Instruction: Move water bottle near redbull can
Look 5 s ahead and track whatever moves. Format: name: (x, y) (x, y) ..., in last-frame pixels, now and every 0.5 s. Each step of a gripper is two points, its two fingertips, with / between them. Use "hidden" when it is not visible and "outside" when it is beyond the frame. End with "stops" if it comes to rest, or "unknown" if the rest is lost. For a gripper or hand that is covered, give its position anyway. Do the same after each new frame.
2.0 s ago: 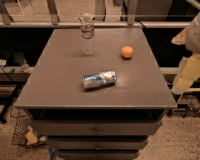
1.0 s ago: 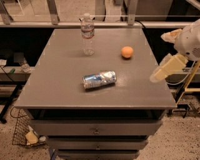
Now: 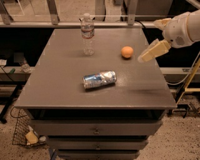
robot gripper: (139, 60)/(154, 23) (132, 56)/(148, 22) (122, 50)/(138, 22) (114, 47)/(129, 21) (105, 44)/(121, 20) (96, 44)/(110, 20) (89, 41)/(103, 19) (86, 39)/(97, 18) (82, 37)/(92, 18) (81, 33)/(87, 21) (81, 30)/(84, 22)

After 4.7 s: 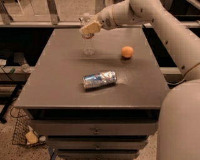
clear plastic water bottle: (88, 35) (87, 34) (93, 32) (100, 32) (105, 34) (106, 36) (105, 39) (97, 47) (98, 48) (100, 50) (101, 51)
robot gripper: (81, 31)/(85, 22) (80, 30)/(84, 23) (86, 27)/(88, 21) (93, 27)/(96, 20) (97, 29)/(101, 22) (98, 31)/(101, 24) (97, 34)/(100, 27) (90, 42)/(92, 34) (91, 43)/(93, 36) (92, 45)/(95, 37) (93, 46)/(96, 38)

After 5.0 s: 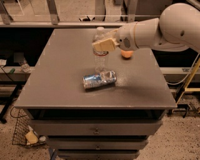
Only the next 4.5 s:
robot gripper: (93, 46)/(96, 38) (95, 47)/(97, 40) (95, 49)/(98, 41) (94, 50)/(97, 42) (93, 50)/(96, 42) (91, 52)/(99, 39) (88, 54)/(102, 36) (102, 54)/(120, 33) (116, 55)/(138, 31) (125, 55)/(151, 29)

